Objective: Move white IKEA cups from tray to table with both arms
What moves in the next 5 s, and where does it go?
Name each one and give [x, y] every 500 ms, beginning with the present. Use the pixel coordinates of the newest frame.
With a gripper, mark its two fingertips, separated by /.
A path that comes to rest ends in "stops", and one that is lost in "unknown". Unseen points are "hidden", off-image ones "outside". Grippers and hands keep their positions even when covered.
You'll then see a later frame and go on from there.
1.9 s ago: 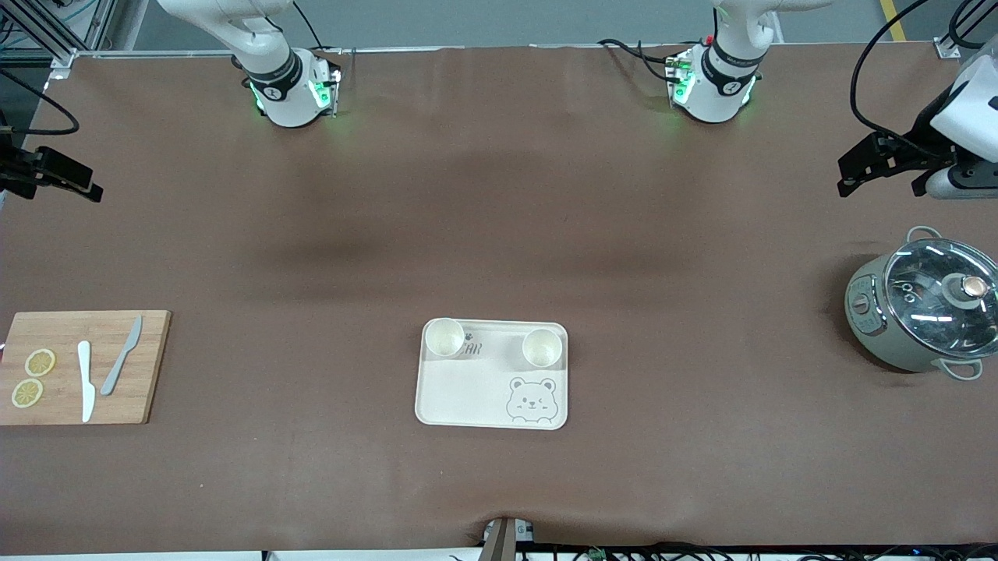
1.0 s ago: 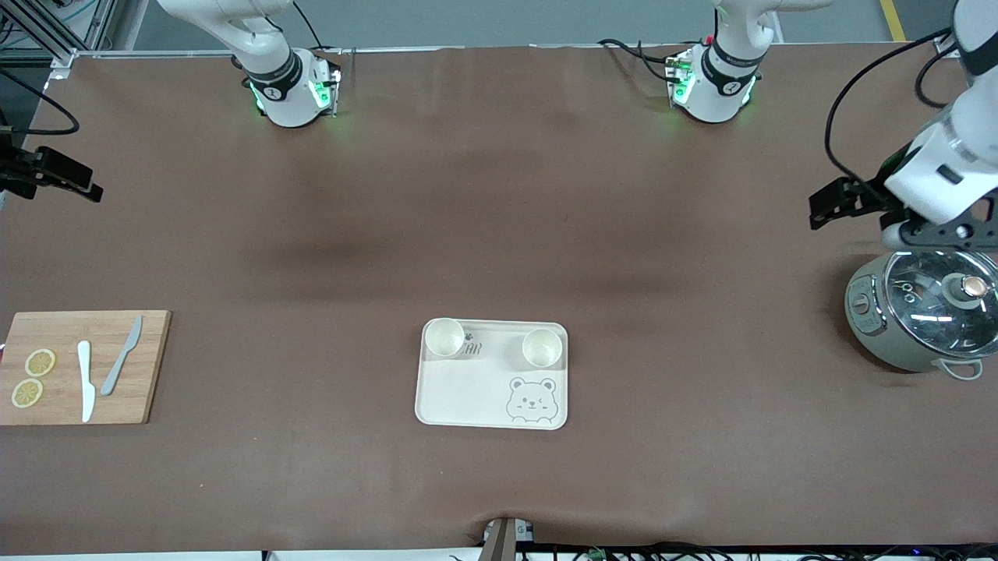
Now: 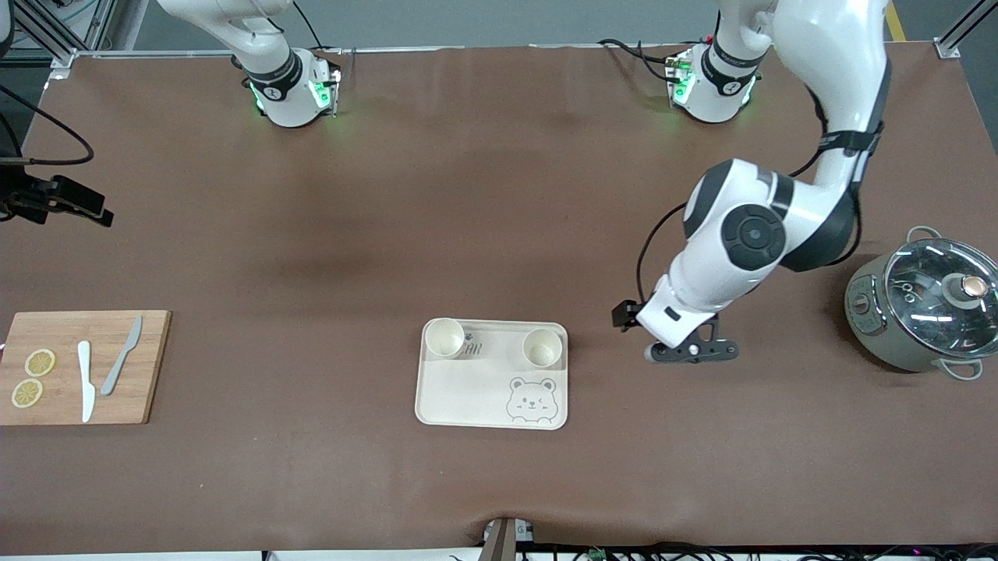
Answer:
white cup: [541, 347] [541, 347] [541, 347] [541, 347] [546, 351] [584, 356] [657, 349] [727, 332] [771, 318] [750, 311] [728, 304]
robot's left gripper: [622, 328]/[671, 327] [564, 345]/[609, 339] [542, 349]/[582, 342] [549, 348]/[570, 344] [558, 349]/[559, 349] [592, 356]/[593, 356] [678, 355]/[679, 355] [759, 342]/[761, 342] [799, 314]/[800, 314] [772, 312]/[773, 312] [744, 306]/[745, 306]
robot's right gripper: [50, 220]/[110, 222] [81, 258]/[139, 260] [74, 274]/[133, 276] [135, 309]/[183, 311] [208, 334]/[251, 341] [307, 339]/[346, 351] [381, 323]/[420, 336] [399, 321]/[437, 336] [409, 316]/[445, 331] [428, 319]/[440, 324] [435, 324]/[436, 325]

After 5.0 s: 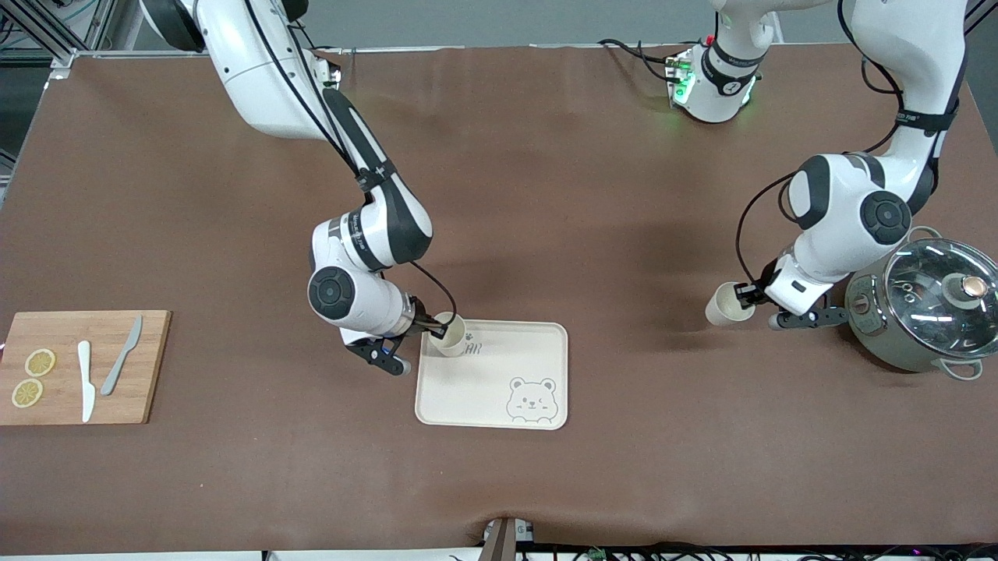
white cup: [448, 333] [431, 347] [355, 345] [260, 325] [207, 307] [211, 302] stops
robot's left gripper: [744, 306]/[745, 306] [735, 312]/[737, 312] [736, 326]/[759, 324] [764, 321]/[810, 318] [792, 299]/[844, 296] [846, 283]/[909, 280] [846, 260]/[909, 257] [840, 251]/[902, 247] [847, 243]/[911, 238] [847, 235]/[912, 230] [858, 223]/[926, 219]
robot's right gripper: [435, 324]/[436, 325] [426, 342]/[427, 343] [337, 342]/[338, 343] [246, 318]/[247, 318] [178, 297]/[179, 297] [198, 296]/[199, 297] [198, 296]/[201, 297] [190, 293]/[218, 298] [161, 298]/[201, 303] [93, 317]/[145, 319] [45, 307]/[105, 308]

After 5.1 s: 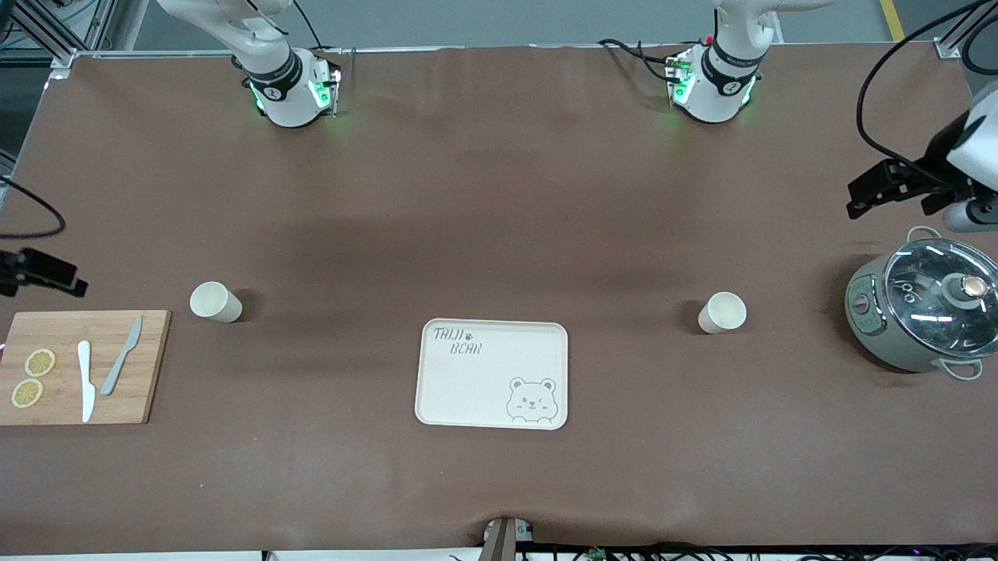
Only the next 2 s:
robot's right gripper: [18, 289]/[81, 290] outside/[31, 213] outside/[60, 196] [14, 188]/[80, 184] [22, 191]/[88, 185]

